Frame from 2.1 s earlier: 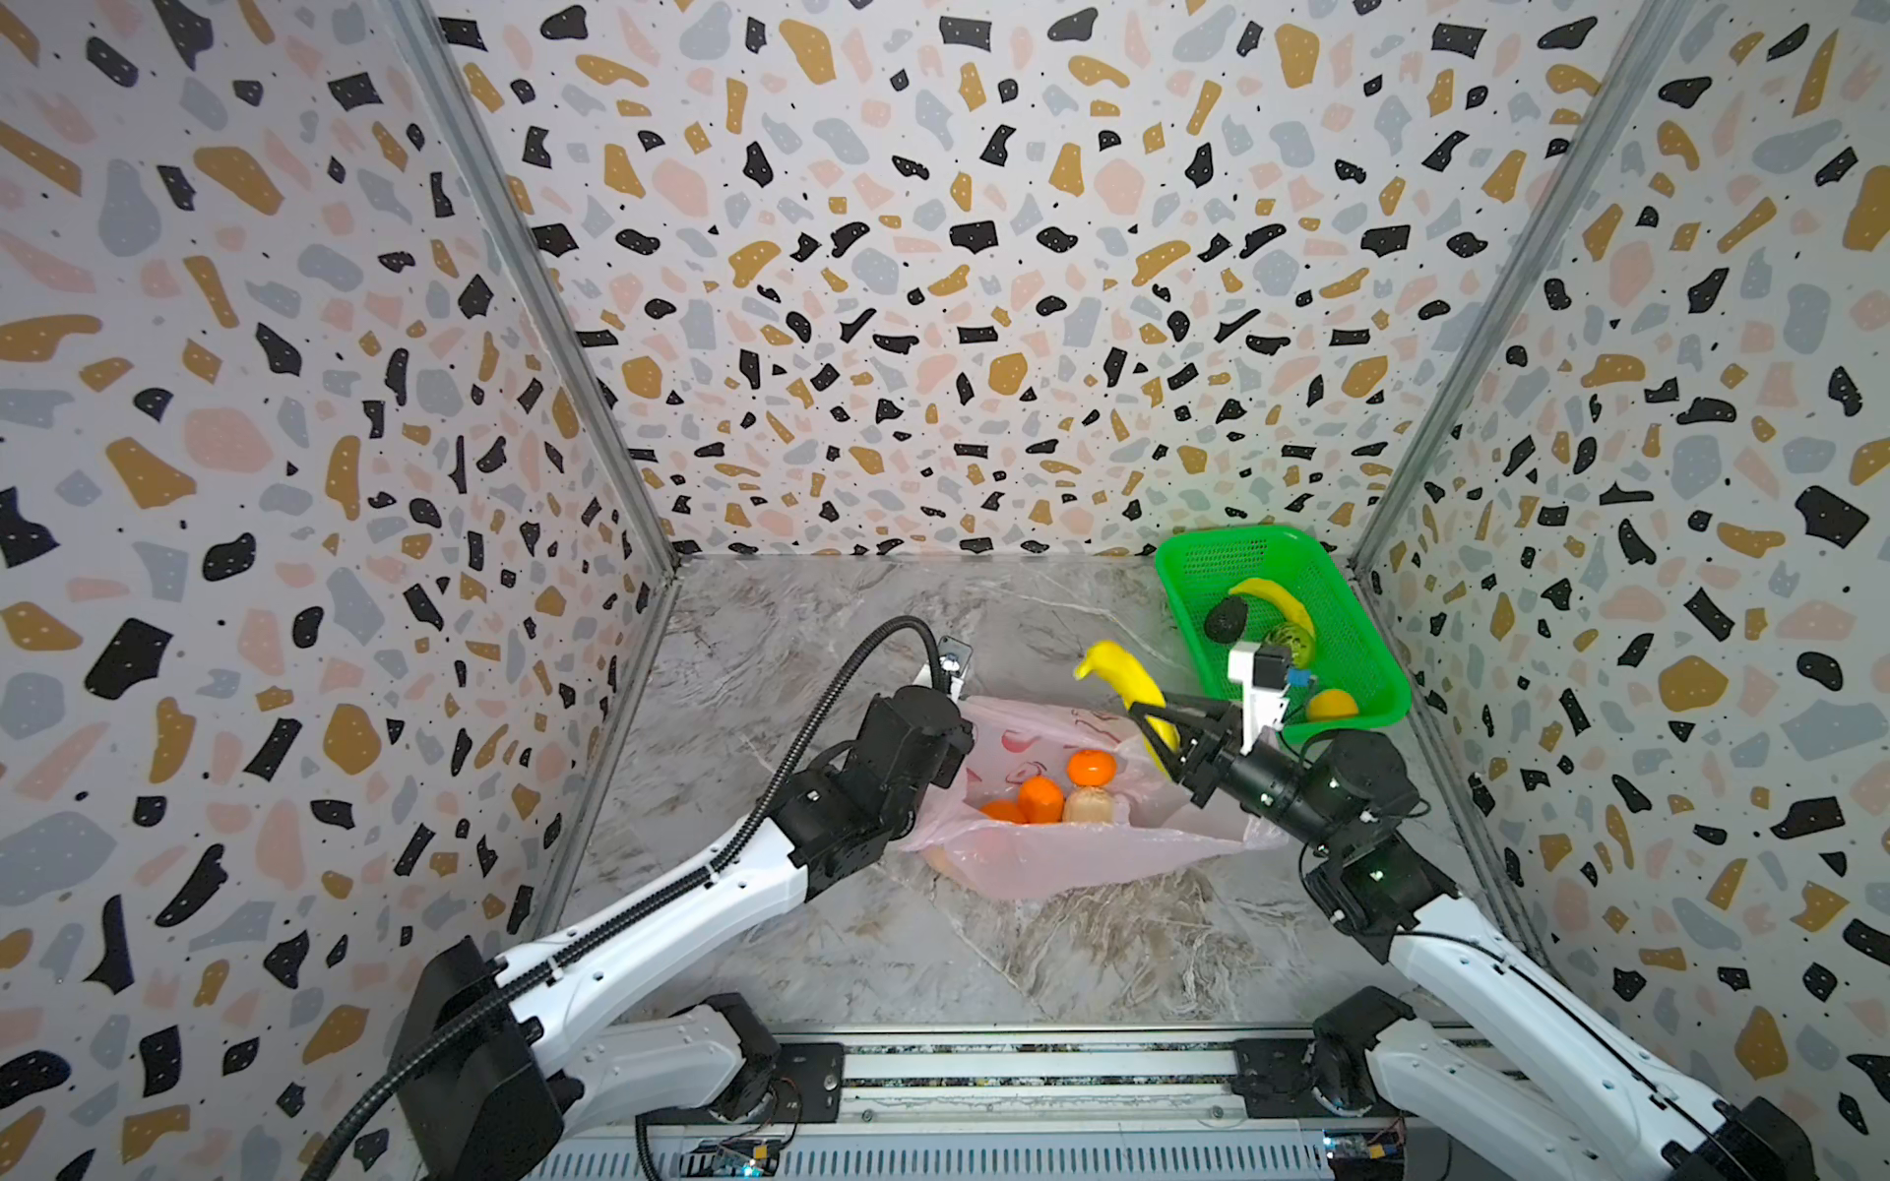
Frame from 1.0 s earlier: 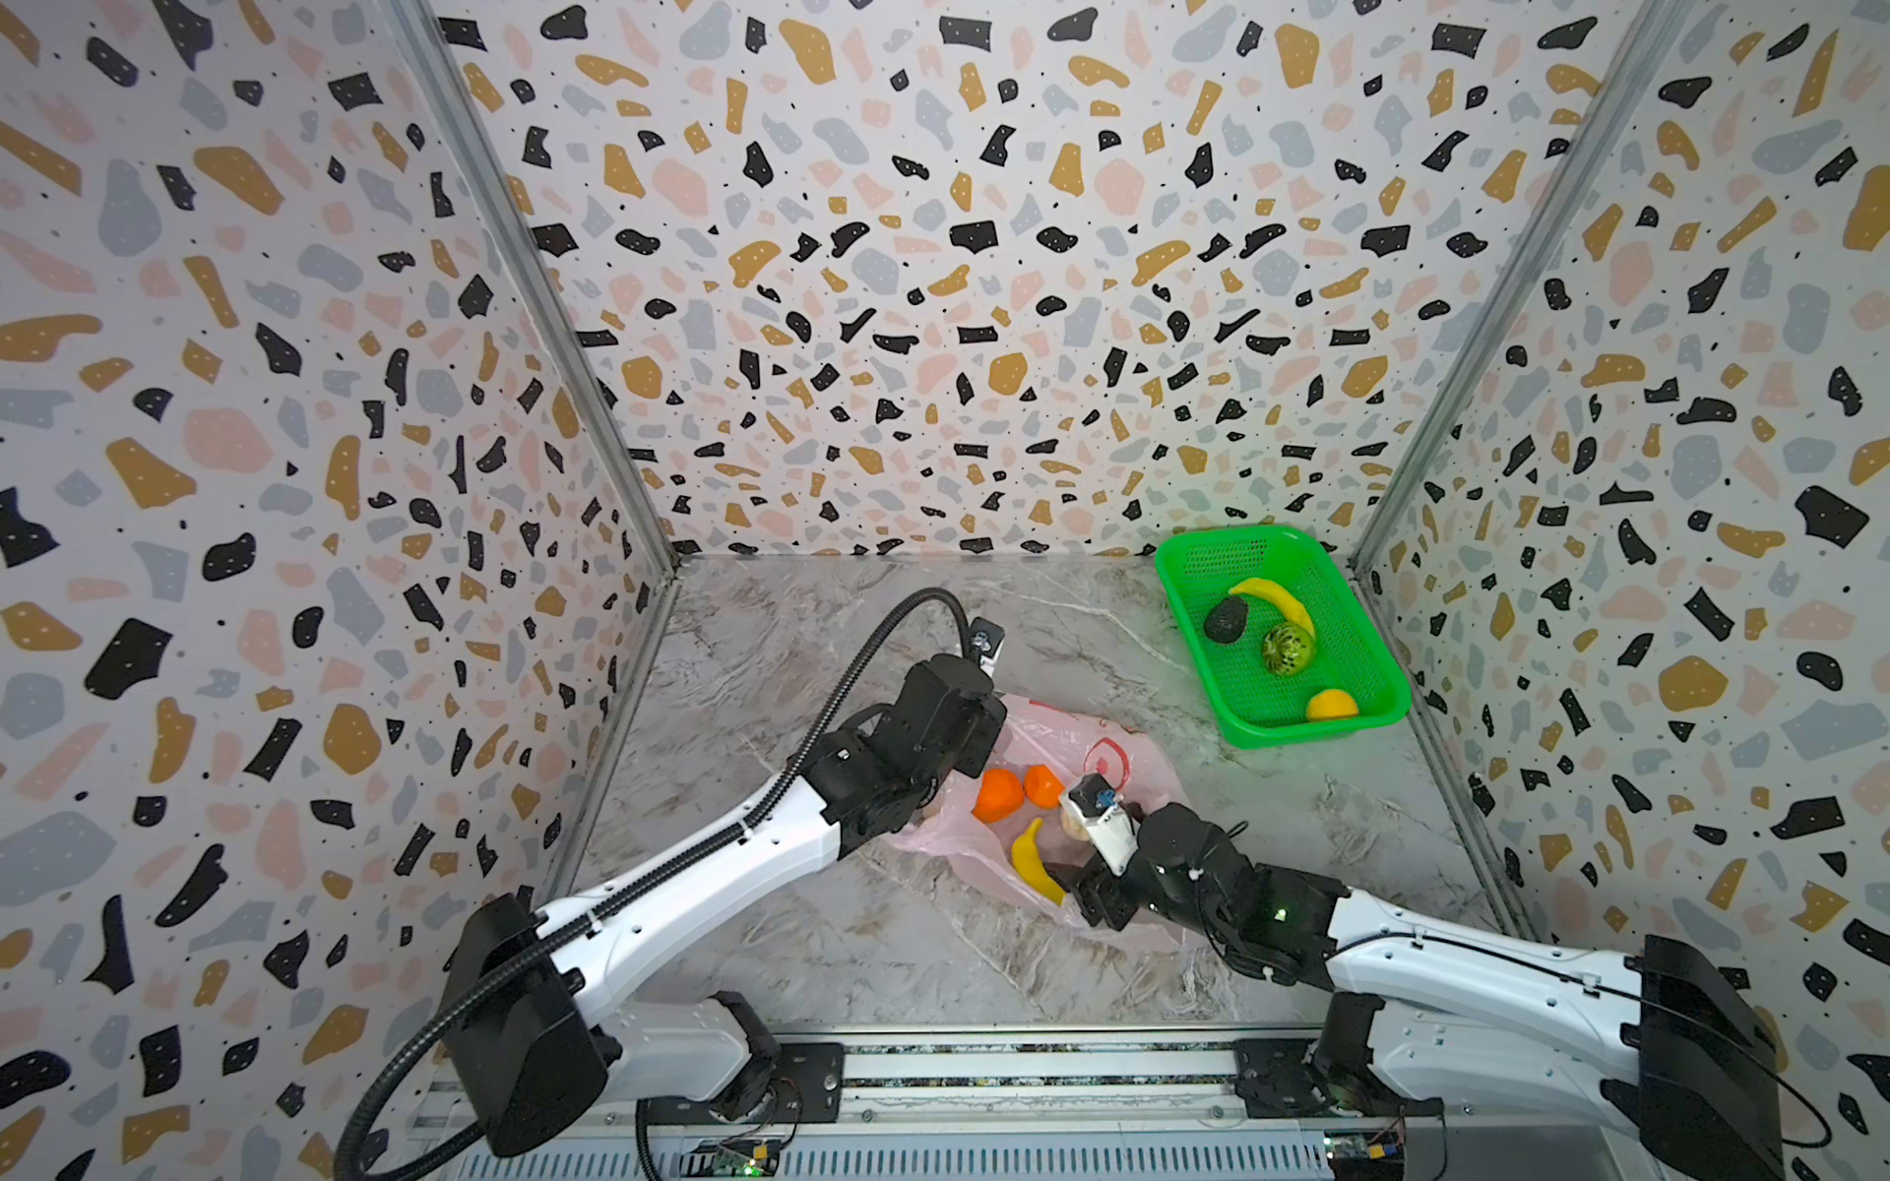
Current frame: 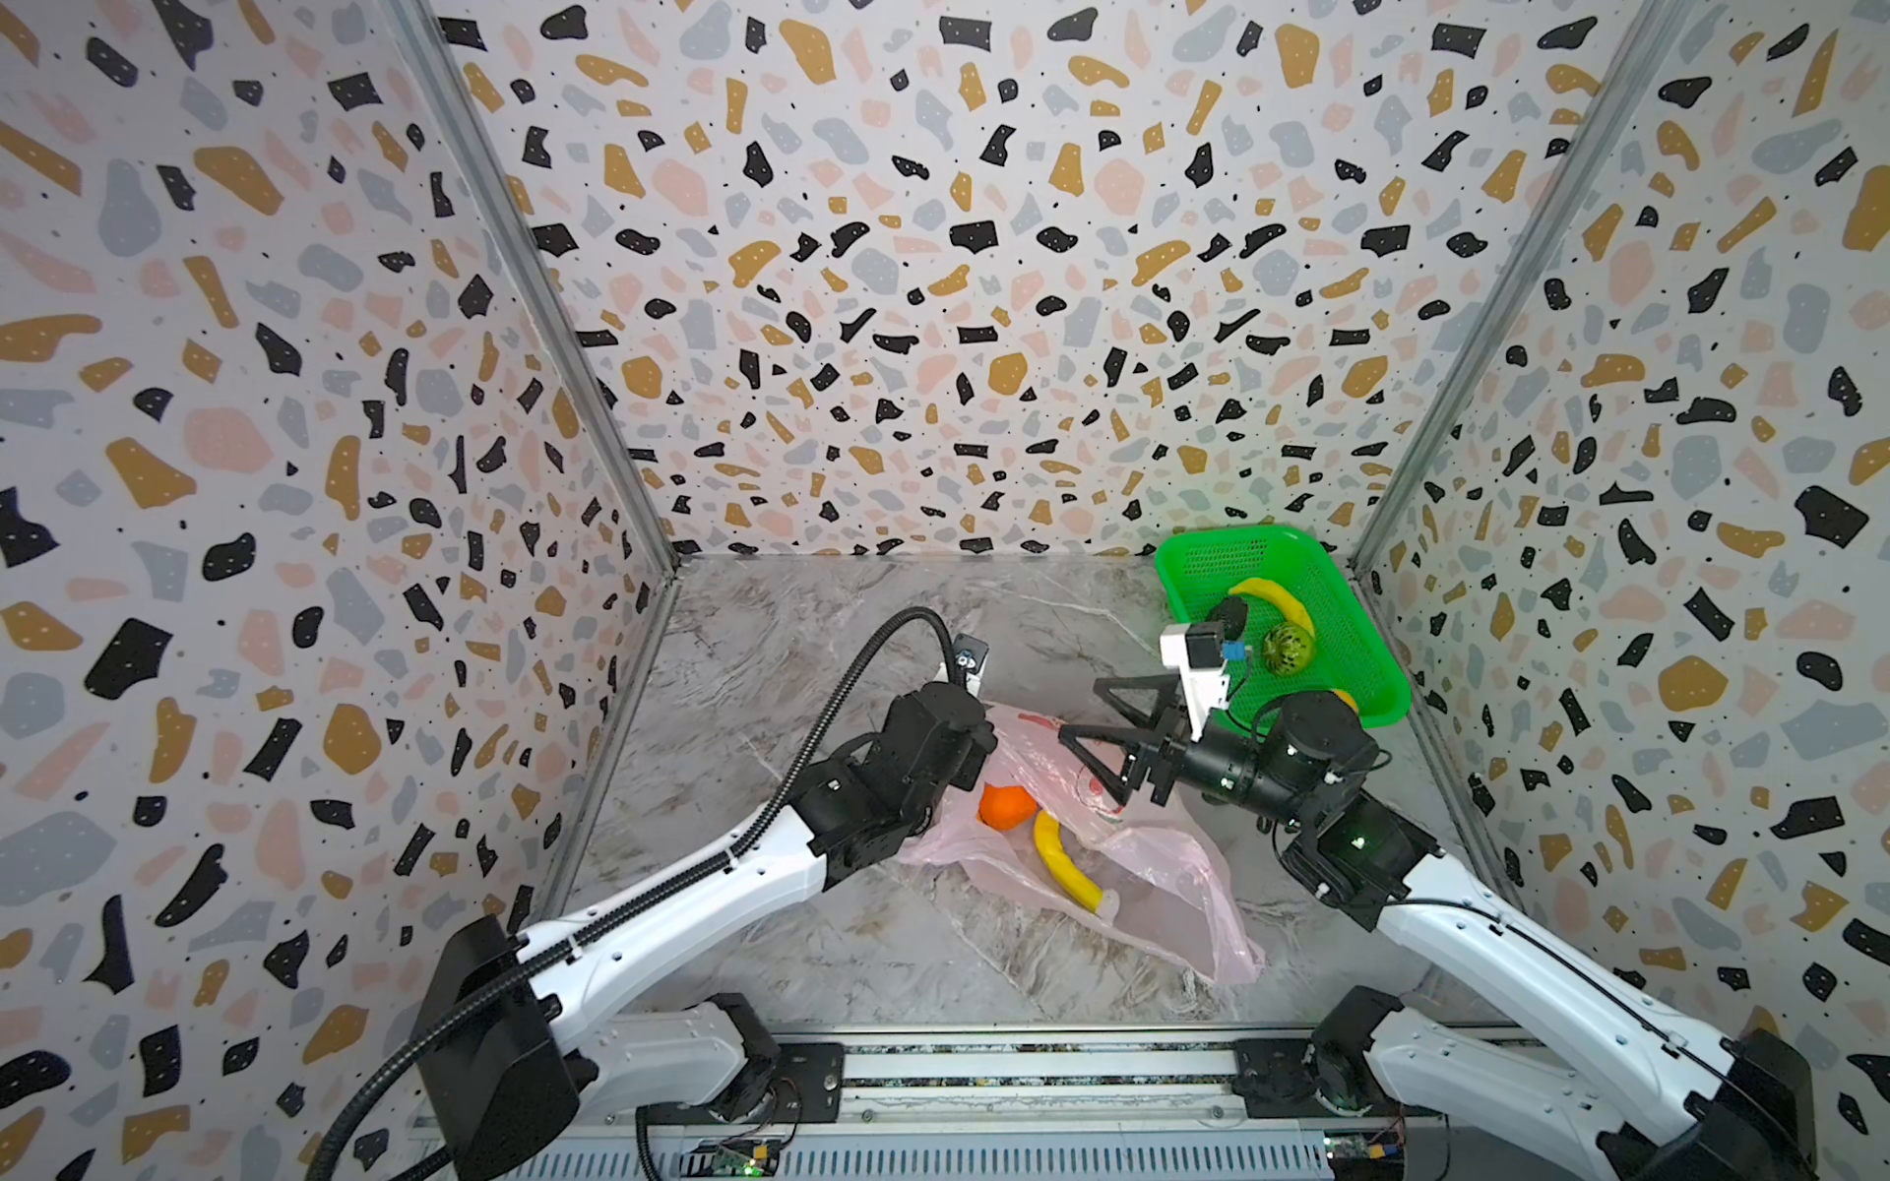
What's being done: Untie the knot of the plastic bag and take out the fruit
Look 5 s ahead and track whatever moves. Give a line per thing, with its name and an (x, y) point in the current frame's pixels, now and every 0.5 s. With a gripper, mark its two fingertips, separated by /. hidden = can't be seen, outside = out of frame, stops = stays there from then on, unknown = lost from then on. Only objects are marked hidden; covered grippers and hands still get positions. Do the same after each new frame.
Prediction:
yellow banana: (1063, 862) (1063, 862) (1057, 857) (1061, 861) (1066, 844) (1062, 844) (1052, 842) (1051, 838) (1055, 833) (1059, 833) (1082, 793)
robot's left gripper: (958, 703)/(958, 704) (976, 686)/(976, 686) (972, 694)/(973, 694) (972, 725)/(973, 725) (995, 780)/(996, 781) (994, 772)/(994, 772) (997, 793)/(998, 794) stops
robot's right gripper: (1060, 733)/(1091, 690) (1057, 821)/(1080, 776) (1037, 880)/(1071, 856) (1084, 817)/(1118, 810) (1076, 797)/(1133, 783) (1076, 932)/(1144, 899) (1048, 861)/(1114, 837) (1039, 873)/(1086, 847) (1051, 864)/(1065, 855) (1058, 865)/(1072, 852) (1078, 851)/(1091, 835)

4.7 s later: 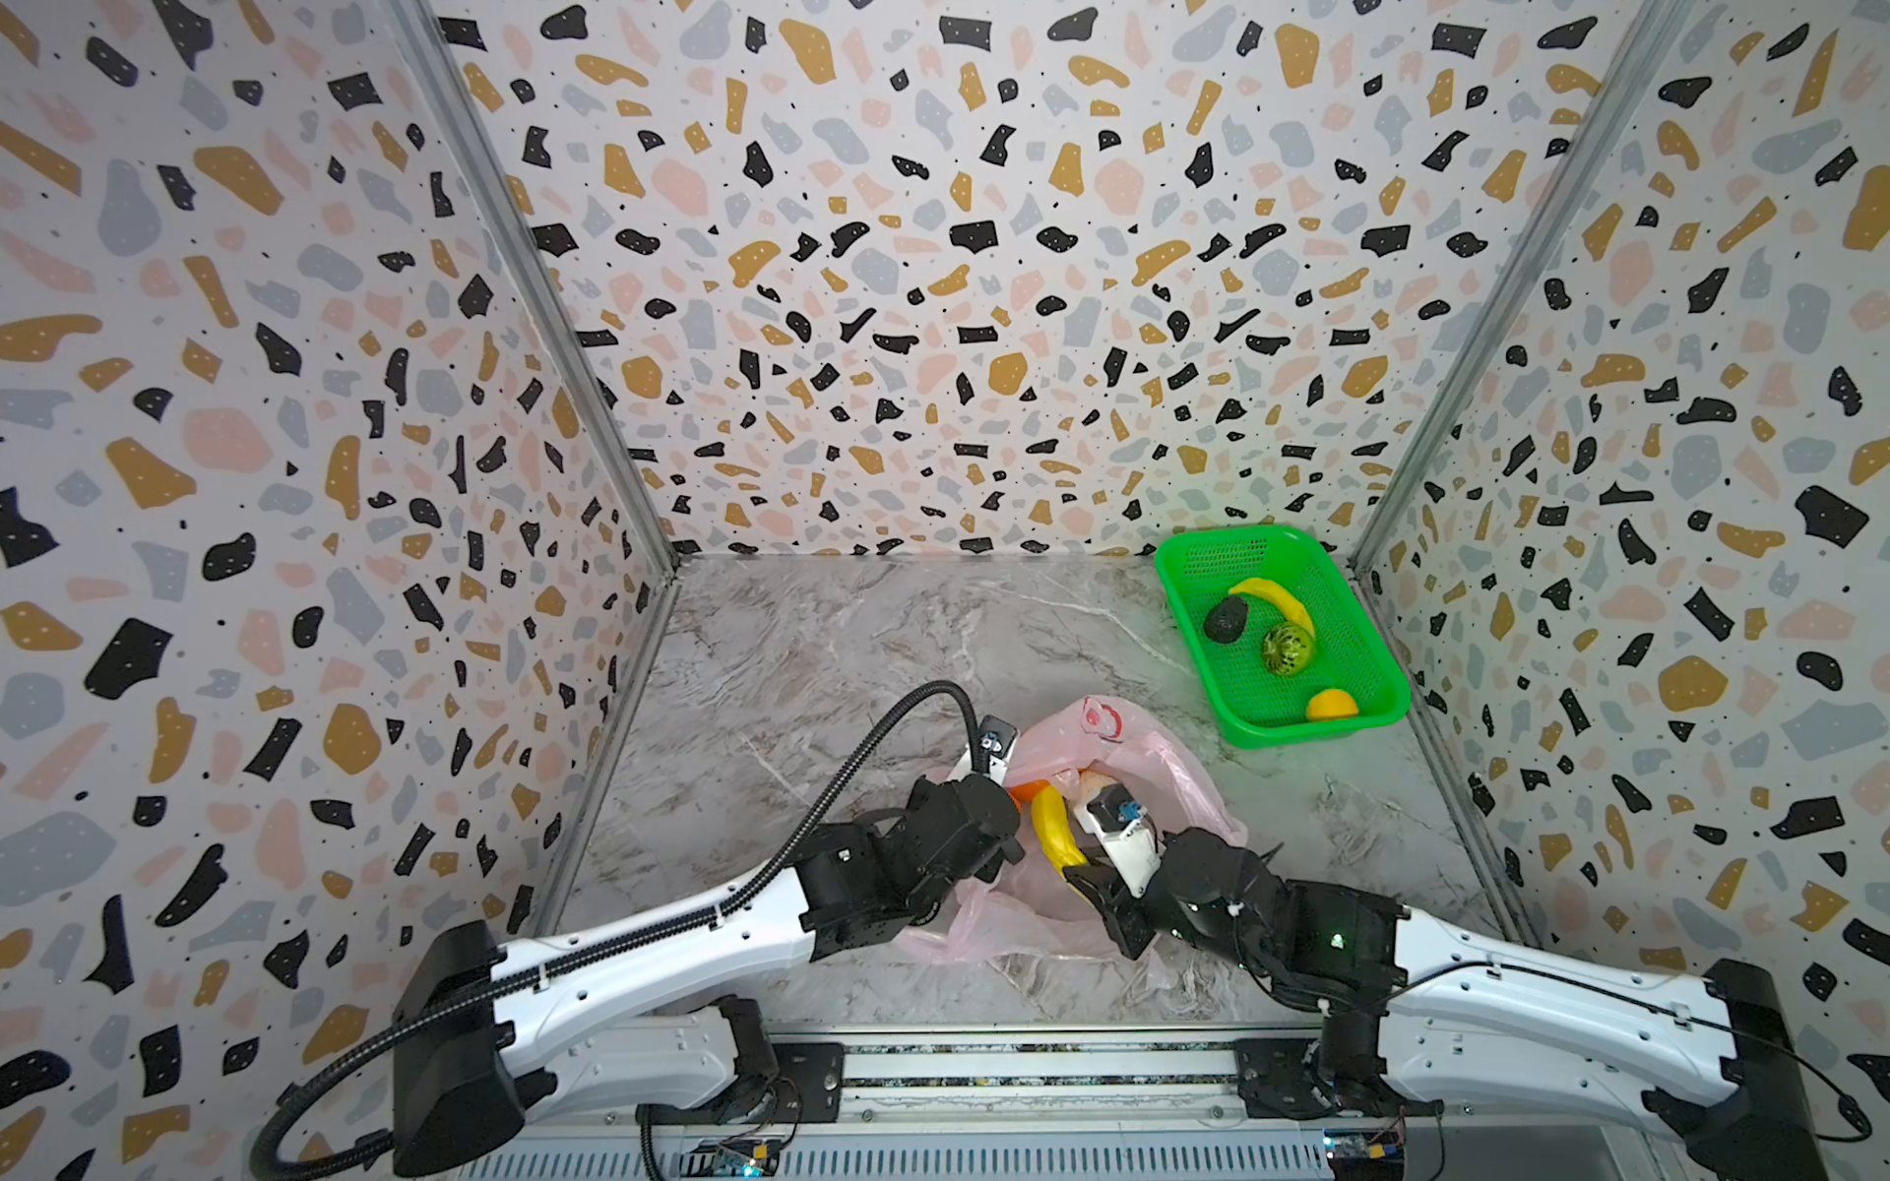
yellow banana: (1060, 836) (1092, 772) (1194, 662) (1250, 632) (1248, 657) (1246, 661) hidden (1246, 661) stops
robot's right gripper: (1066, 871)/(1078, 857) (1089, 824)/(1101, 807) (1202, 643)/(1221, 638) (1227, 635)/(1243, 636) (1226, 616)/(1266, 621) (1205, 603)/(1265, 604) (1093, 713)/(1149, 681) (1039, 867)/(1094, 833) (1047, 860)/(1115, 833) (1058, 812)/(1126, 796) (1046, 797)/(1111, 778)

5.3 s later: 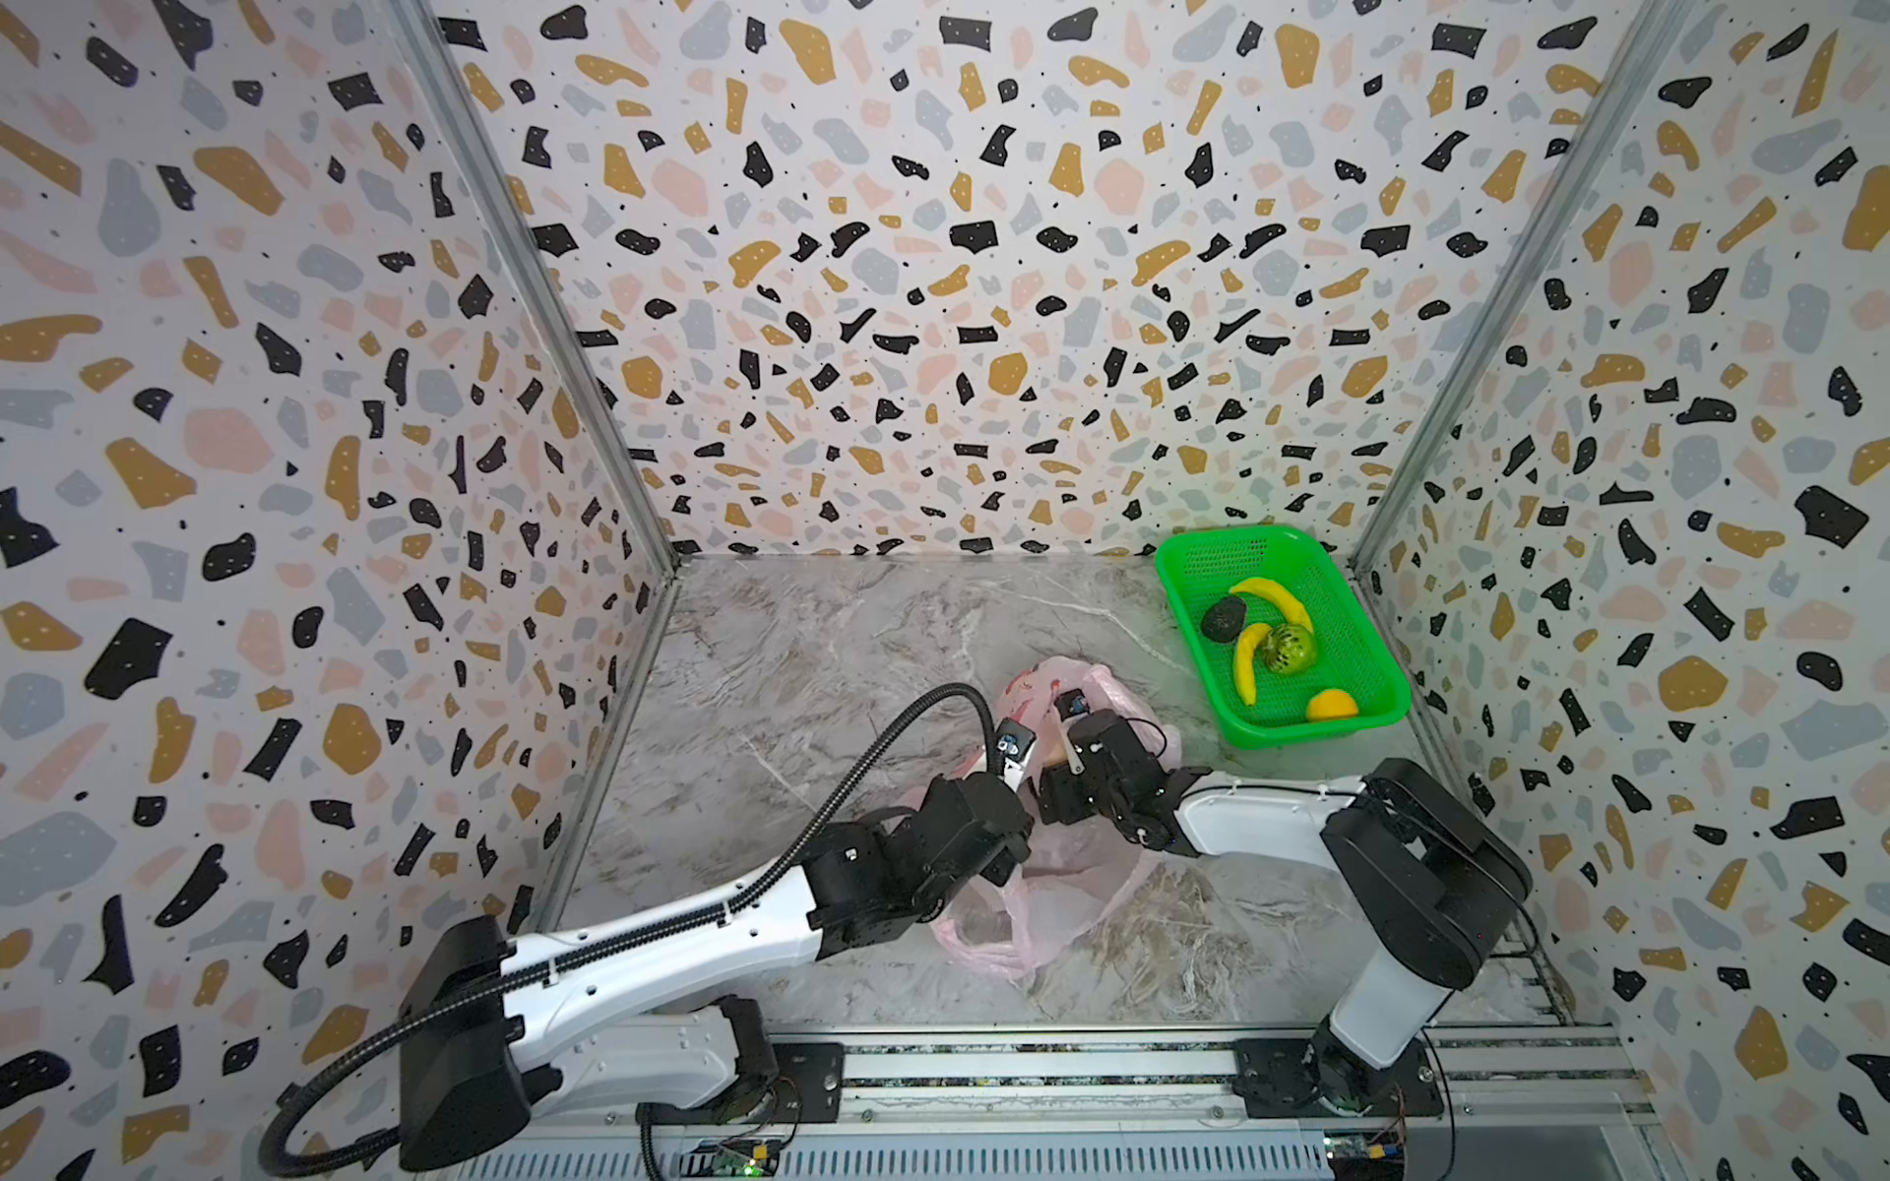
beige round fruit: (1054, 762) (1057, 762) (1078, 762) (1094, 764) (1186, 660) (1251, 631) (1232, 657) (1232, 676) stops
robot's left gripper: (1009, 792)/(1010, 793) (1007, 790)/(1007, 790) (1007, 783)/(1008, 784) (1001, 775)/(1002, 775) (1005, 778)/(1006, 778) (1008, 778)/(1009, 778) (1005, 782)/(1006, 783) (1000, 781)/(1001, 782) (992, 780)/(993, 780) (976, 784)/(977, 785) (960, 789)/(960, 790)
robot's right gripper: (1032, 781)/(1087, 763) (1039, 772)/(1073, 759) (1057, 791)/(1090, 774) (1080, 808)/(1113, 786) (1181, 674)/(1219, 668) (1237, 645)/(1272, 652) (1228, 631)/(1284, 645) (1199, 621)/(1255, 622) (1085, 797)/(1124, 765) (1020, 872)/(1067, 843) (985, 835)/(1040, 814)

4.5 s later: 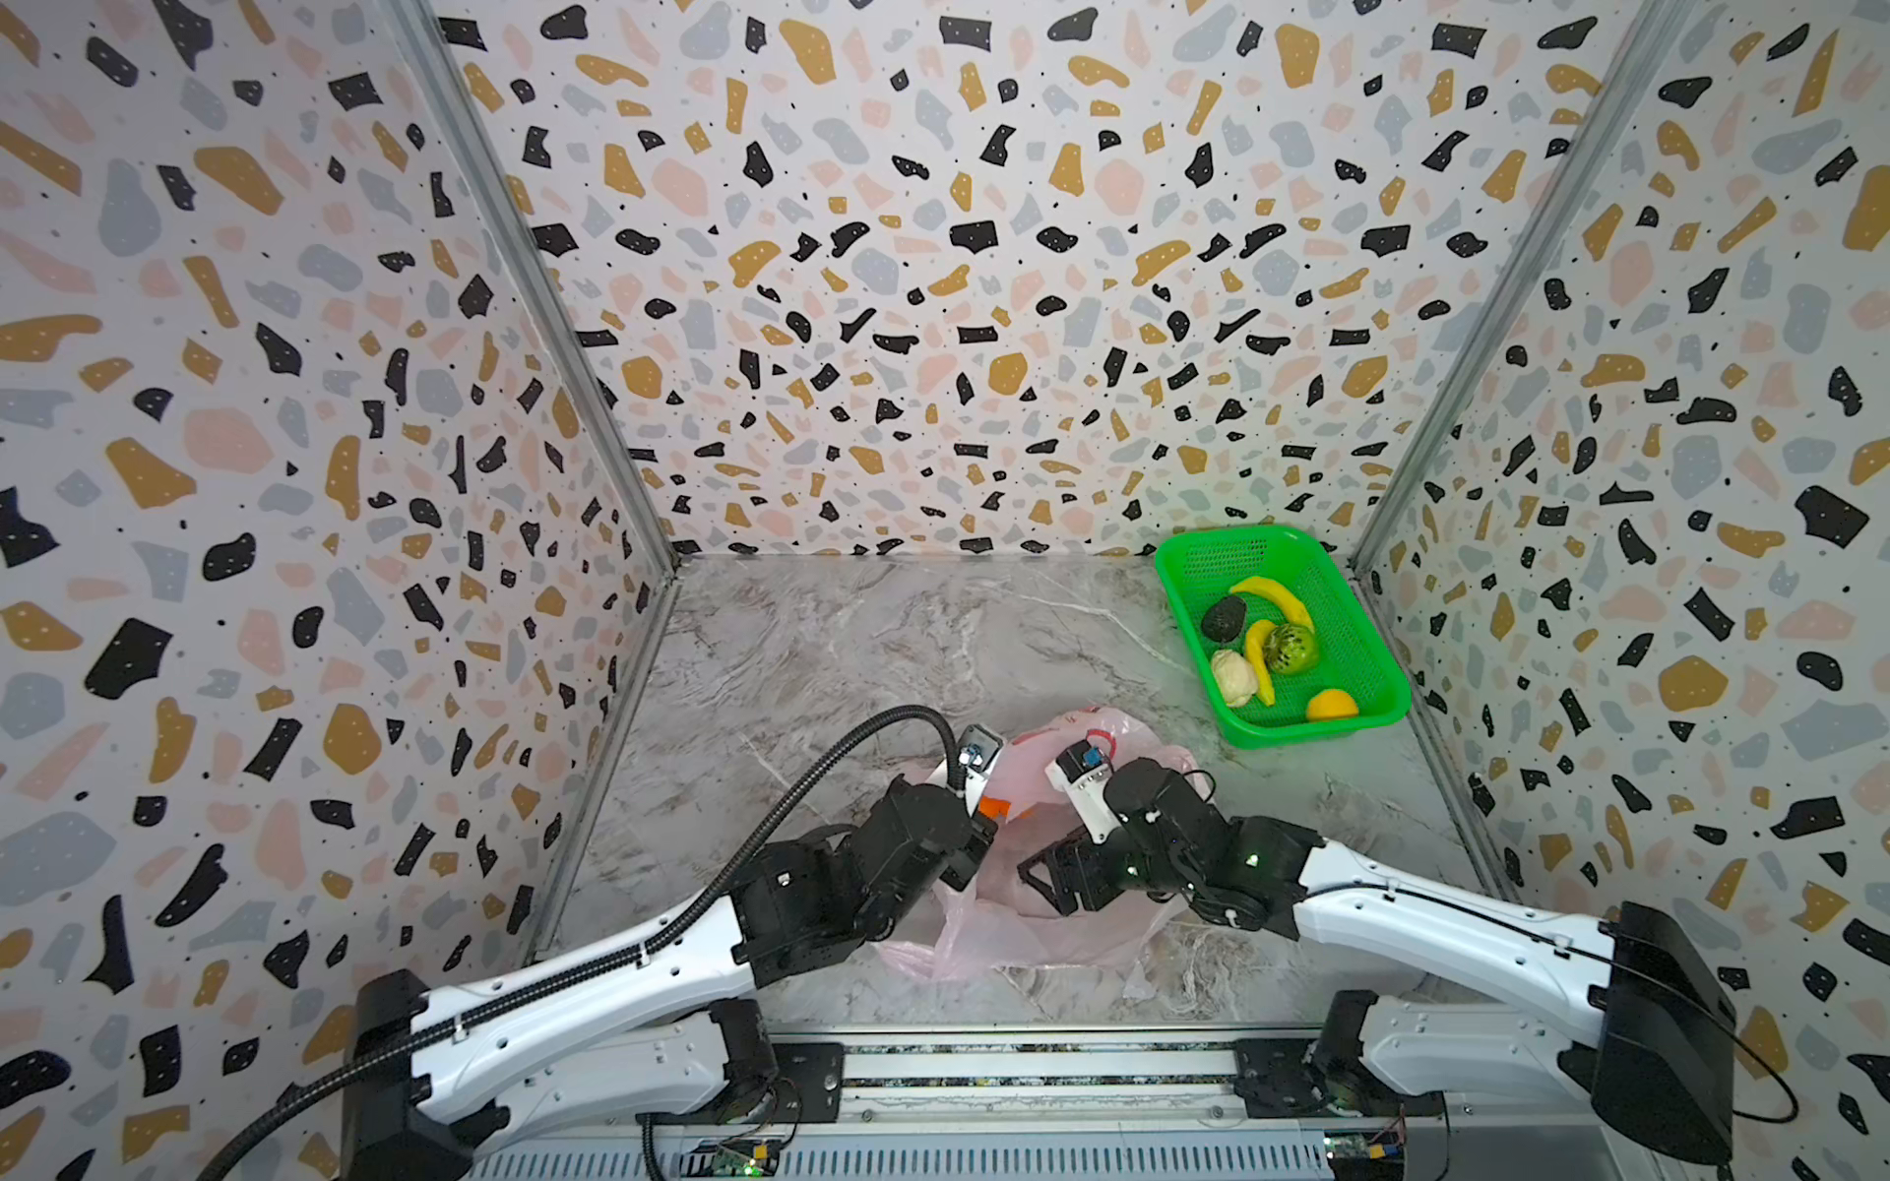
large orange: (989, 806) hidden hidden hidden (1028, 799) (1121, 818) (1102, 822) (1115, 739) (1208, 639) (1254, 659) (1299, 679)
pink plastic bag: (1051, 844) (1030, 836) (1008, 829) (996, 821) (1016, 828) (1065, 847) (1055, 847) (1059, 849) (1072, 850) stops
robot's left gripper: (976, 784)/(977, 785) (960, 789)/(960, 790) (938, 786)/(939, 786) (950, 792)/(951, 792) (973, 806)/(974, 806) (1024, 810)/(1024, 810) (1002, 811)/(1003, 812) (993, 806)/(994, 807) stops
robot's right gripper: (1020, 872)/(1067, 843) (985, 835)/(1040, 814) (932, 824)/(988, 803) (912, 800)/(946, 791) (999, 797)/(1037, 791) (1108, 834)/(1150, 831) (1069, 839)/(1107, 822) (1066, 779)/(1102, 758) (1198, 633)/(1239, 637) (1244, 642)/(1293, 657) (1223, 605)/(1282, 615)

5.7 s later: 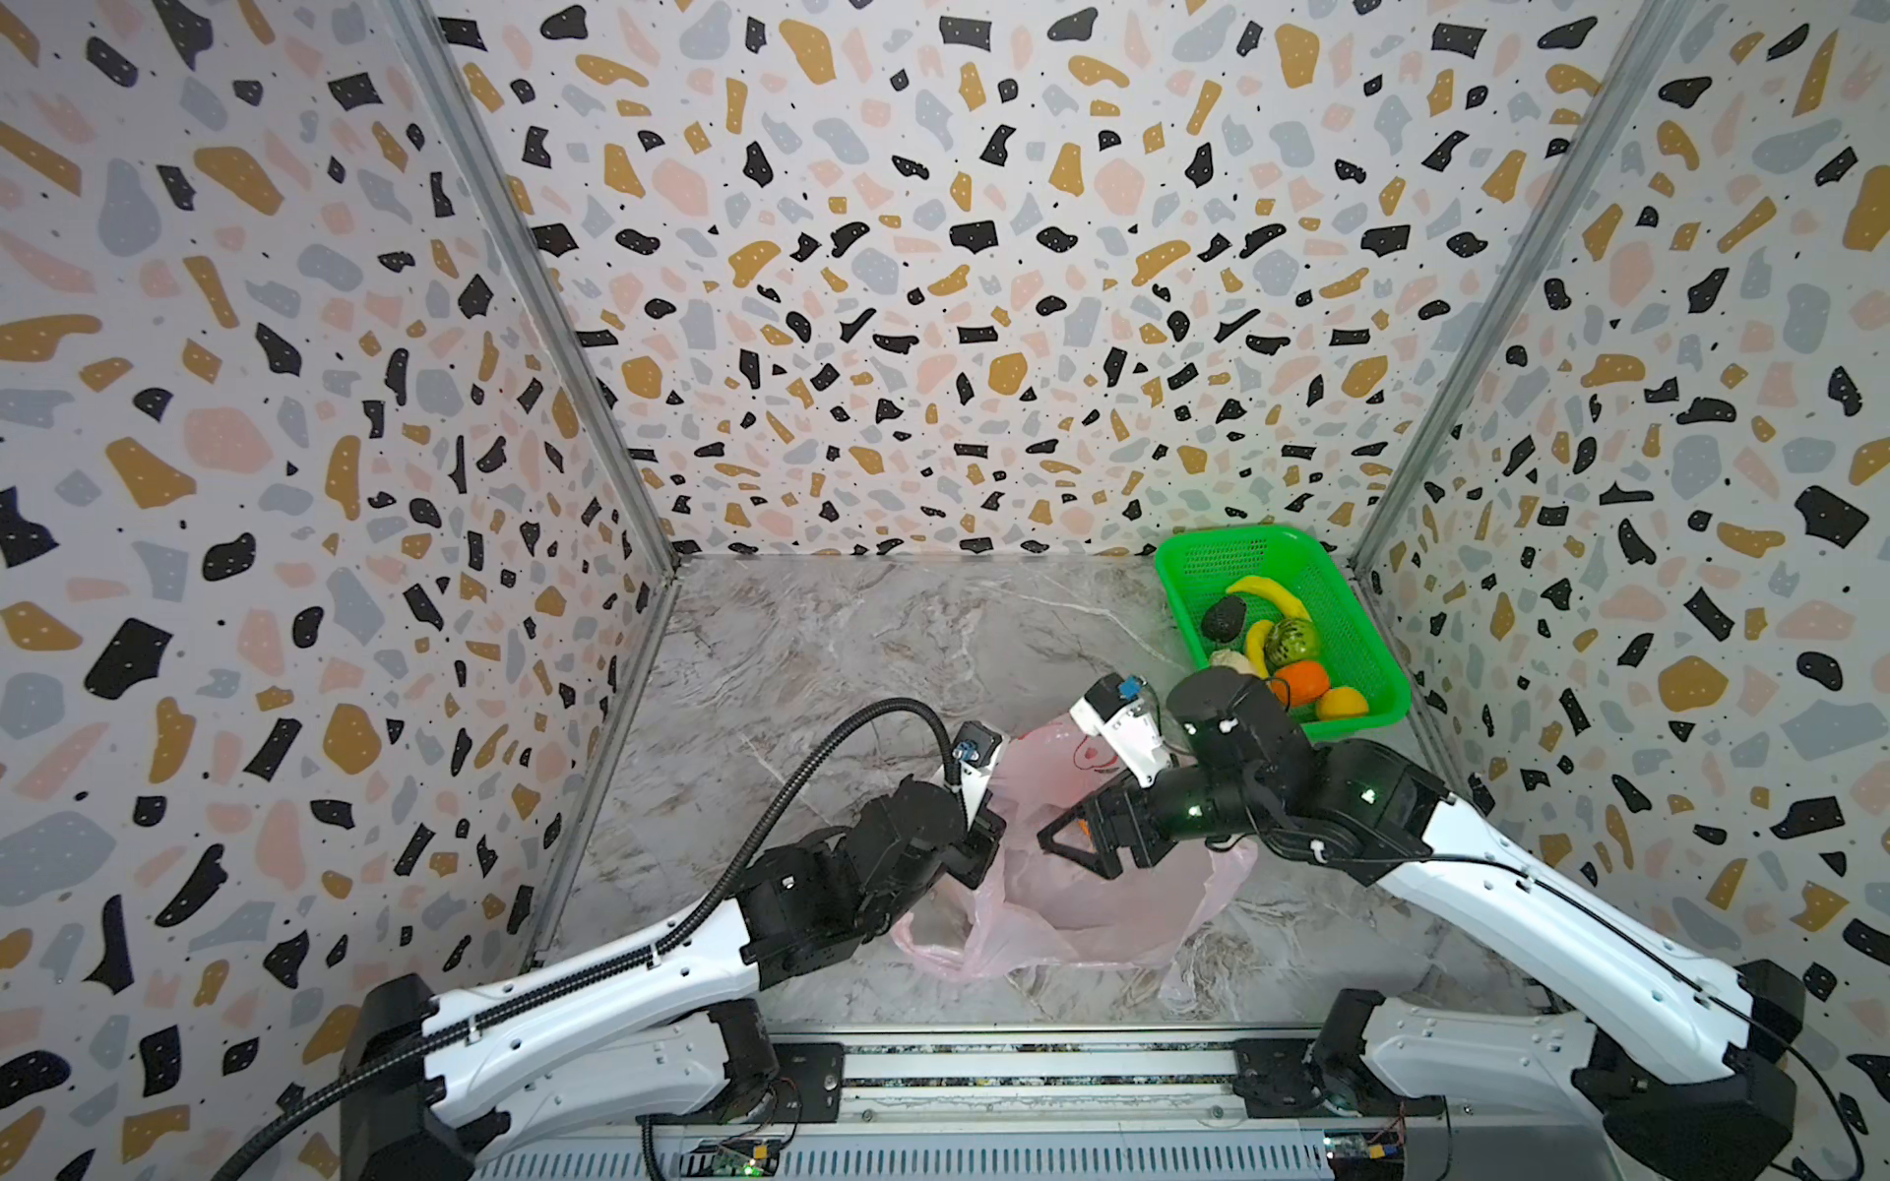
small orange: hidden (1093, 819) (1093, 815) (1096, 806) hidden hidden hidden hidden hidden (1081, 810) (1136, 728)
robot's left gripper: (995, 784)/(996, 785) (995, 785)/(996, 785) (1010, 798)/(1011, 799) (1020, 809)/(1020, 810) (1031, 812)/(1032, 813) (1032, 813)/(1033, 813) (1032, 812)/(1032, 813) (1038, 819)/(1038, 820) (1029, 808)/(1030, 809) (1009, 795)/(1010, 795) (1006, 793)/(1007, 794)
robot's right gripper: (1040, 840)/(1087, 808) (1040, 911)/(1086, 886) (1034, 824)/(1102, 808) (1068, 751)/(1135, 756) (1056, 798)/(1120, 800) (1072, 792)/(1104, 794) (1061, 782)/(1111, 782) (1050, 781)/(1096, 782) (1054, 773)/(1090, 773) (1062, 829)/(1096, 818) (1116, 731)/(1152, 722)

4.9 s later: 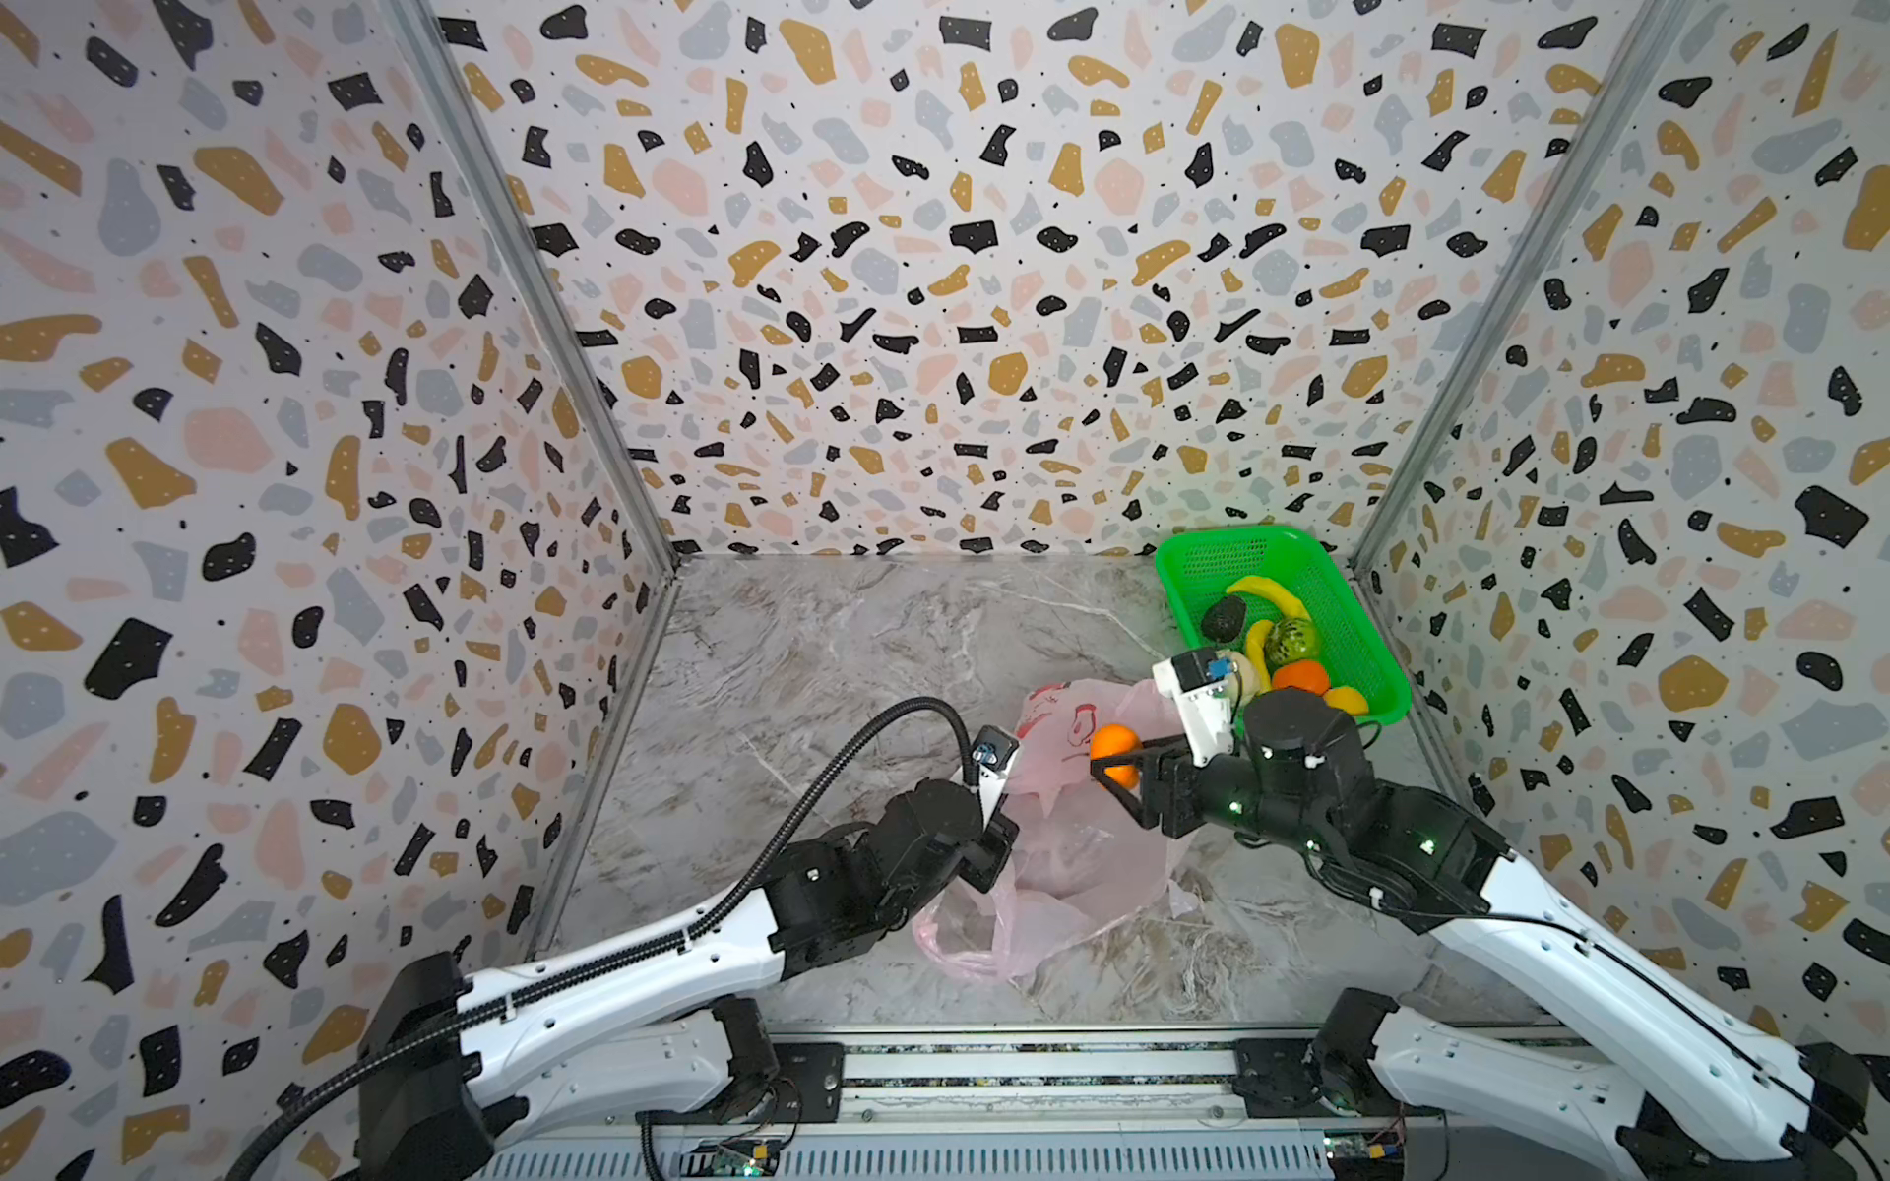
small orange: (1113, 753) (1228, 629) hidden hidden hidden (1249, 588) stops
pink plastic bag: (1057, 833) (1075, 836) (1078, 836) (1077, 836) (1076, 836) (1071, 836) (1063, 839) (1055, 841) (1043, 839) (1028, 836) (1013, 833)
robot's left gripper: (1006, 794)/(1007, 794) (1003, 791)/(1004, 791) (1002, 792)/(1003, 792) (1001, 792)/(1002, 792) (1001, 791)/(1001, 792) (1001, 792)/(1002, 793) (999, 788)/(1000, 788) (1007, 794)/(1007, 794) (1023, 807)/(1024, 807) (977, 816)/(978, 817) (958, 811)/(959, 811)
robot's right gripper: (1094, 765)/(1129, 753) (1207, 635)/(1245, 641) (1248, 602)/(1281, 616) (1242, 577)/(1289, 596) (1223, 593)/(1273, 607) (1132, 702)/(1185, 688) (1039, 863)/(1090, 836) (1018, 840)/(1080, 822) (1007, 782)/(1070, 782) (977, 794)/(1039, 790) (1002, 794)/(1067, 792)

